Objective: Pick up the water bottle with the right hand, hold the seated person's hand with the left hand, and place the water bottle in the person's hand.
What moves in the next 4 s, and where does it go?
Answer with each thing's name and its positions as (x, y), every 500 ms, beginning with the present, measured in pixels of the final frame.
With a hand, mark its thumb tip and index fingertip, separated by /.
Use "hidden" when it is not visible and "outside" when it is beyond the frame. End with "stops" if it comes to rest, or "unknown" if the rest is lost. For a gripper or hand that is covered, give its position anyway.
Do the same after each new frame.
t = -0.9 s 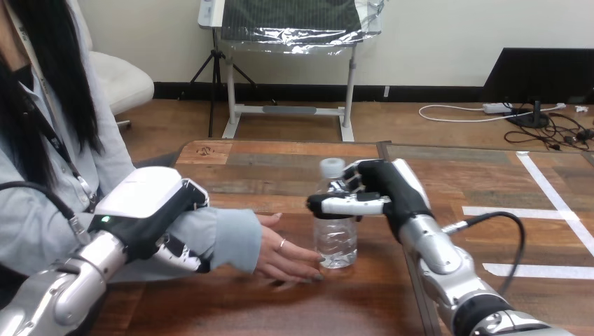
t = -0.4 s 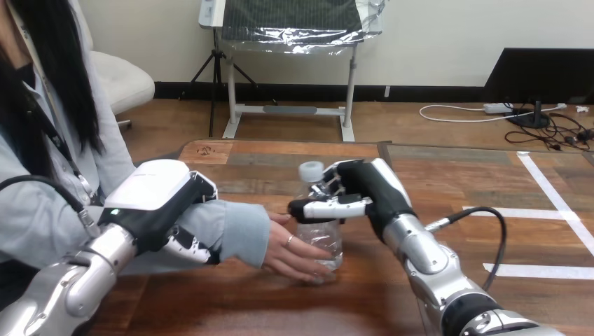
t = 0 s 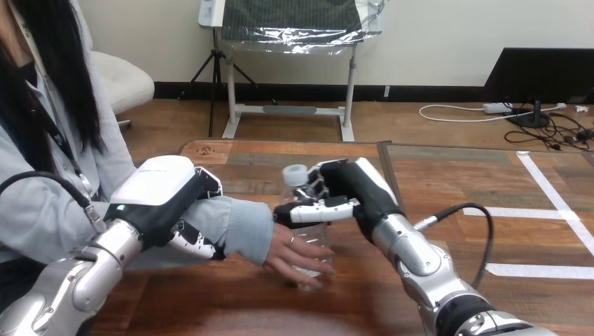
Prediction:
clear plastic water bottle: (304, 227) (297, 221) (298, 215) (299, 200) (302, 190) (303, 188) (302, 182) (301, 176) (304, 169)
left robot hand: (222, 254)/(220, 198) (221, 254)/(220, 198) (224, 253)/(222, 196) (226, 247)/(222, 190) (229, 243)/(225, 185) (231, 244)/(232, 185) (234, 244)/(243, 175) (242, 239)/(246, 148) (252, 235)/(246, 135)
right robot hand: (275, 214)/(290, 204) (269, 213)/(283, 201) (271, 208)/(283, 198) (274, 195)/(282, 183) (278, 184)/(285, 172) (280, 184)/(285, 171) (274, 189)/(280, 154) (274, 177)/(295, 134) (278, 172)/(304, 128)
person's hand: (295, 218)/(333, 252) (293, 214)/(329, 247) (291, 208)/(329, 241) (290, 193)/(328, 227) (292, 184)/(329, 217) (293, 185)/(329, 215) (290, 184)/(327, 208) (289, 182)/(327, 202) (291, 177)/(329, 196)

